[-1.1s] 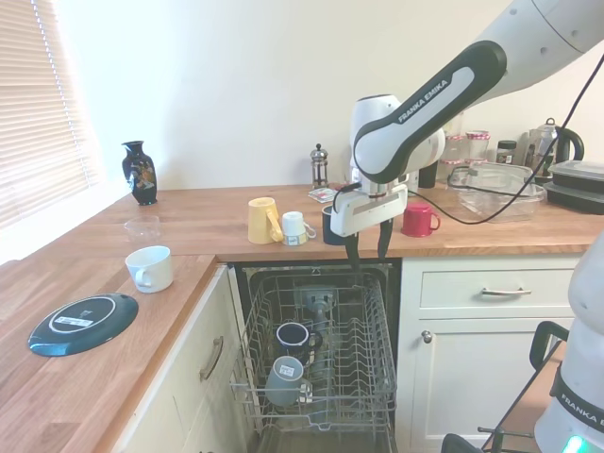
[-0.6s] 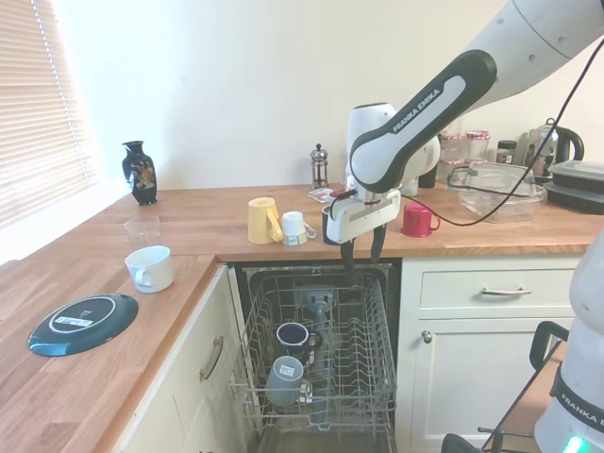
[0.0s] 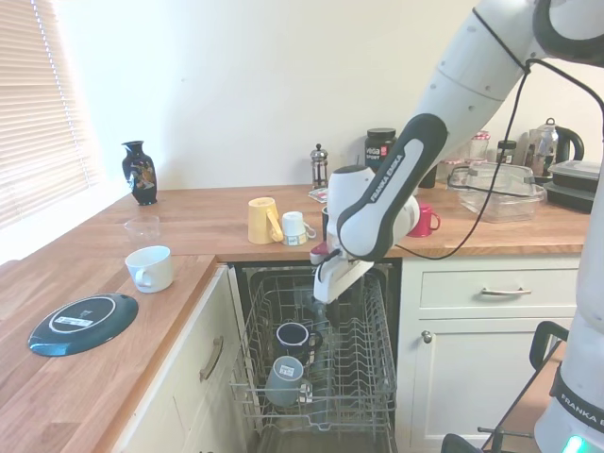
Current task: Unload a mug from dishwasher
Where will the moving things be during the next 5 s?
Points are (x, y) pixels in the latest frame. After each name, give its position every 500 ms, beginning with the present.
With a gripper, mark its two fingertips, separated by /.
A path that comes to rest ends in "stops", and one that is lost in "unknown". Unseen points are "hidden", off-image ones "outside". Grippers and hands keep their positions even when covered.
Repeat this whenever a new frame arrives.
gray-blue mug: (285, 380) (285, 380) (285, 380) (285, 380) (285, 381) (284, 383) (284, 382) (282, 380) (281, 379) (278, 373) (277, 348)
robot gripper: (335, 327)/(356, 304) (329, 361)/(344, 333) (319, 382)/(334, 352) (308, 393)/(323, 363) (305, 396)/(318, 367) (294, 406)/(308, 376) (297, 406)/(309, 380) (299, 399)/(305, 385) (300, 393)/(303, 387) (297, 386)/(300, 381) (296, 363)/(300, 357)

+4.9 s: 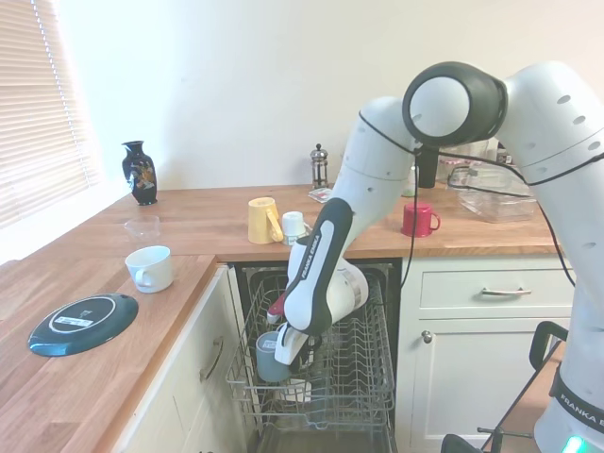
gray-blue mug: (275, 357) (287, 311) (306, 277) (319, 251) (334, 242) (360, 238) (379, 231) (386, 226) stops
robot gripper: (293, 372)/(297, 366) (306, 327)/(310, 323) (324, 293)/(327, 289) (336, 268)/(341, 264) (348, 260)/(353, 258) (374, 256)/(378, 253) (393, 249)/(397, 247) (399, 243)/(404, 241) (399, 240)/(405, 237) (400, 238)/(409, 233) (404, 223)/(418, 219)

